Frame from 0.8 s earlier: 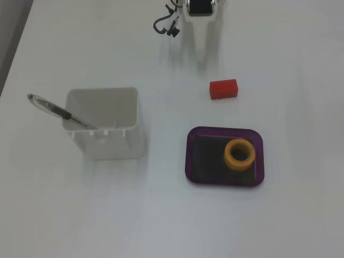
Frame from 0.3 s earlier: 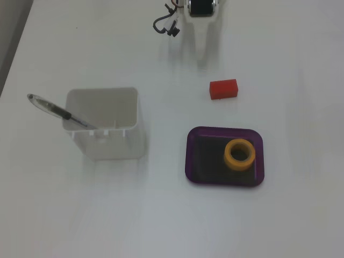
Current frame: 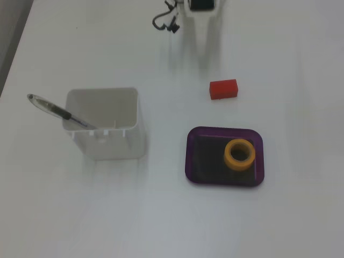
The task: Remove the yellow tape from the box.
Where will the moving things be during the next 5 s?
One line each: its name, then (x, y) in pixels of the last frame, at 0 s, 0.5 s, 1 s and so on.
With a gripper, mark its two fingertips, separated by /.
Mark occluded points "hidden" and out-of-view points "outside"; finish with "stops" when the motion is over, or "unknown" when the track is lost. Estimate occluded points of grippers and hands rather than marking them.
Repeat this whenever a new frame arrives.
yellow tape roll: (240, 155) (240, 155) (240, 155) (235, 154) (234, 149) (238, 123) (203, 92) (177, 83) (173, 83) (172, 87) (172, 88)
gripper: (201, 47)/(201, 47) (227, 54)/(227, 54) (243, 109)/(250, 116) (233, 142)/(239, 150) (233, 143)/(233, 143) (241, 106)/(242, 106) (191, 72)/(191, 73) (180, 81)/(180, 81) (171, 77)/(171, 77) (172, 71)/(171, 78) (196, 28)/(196, 32)

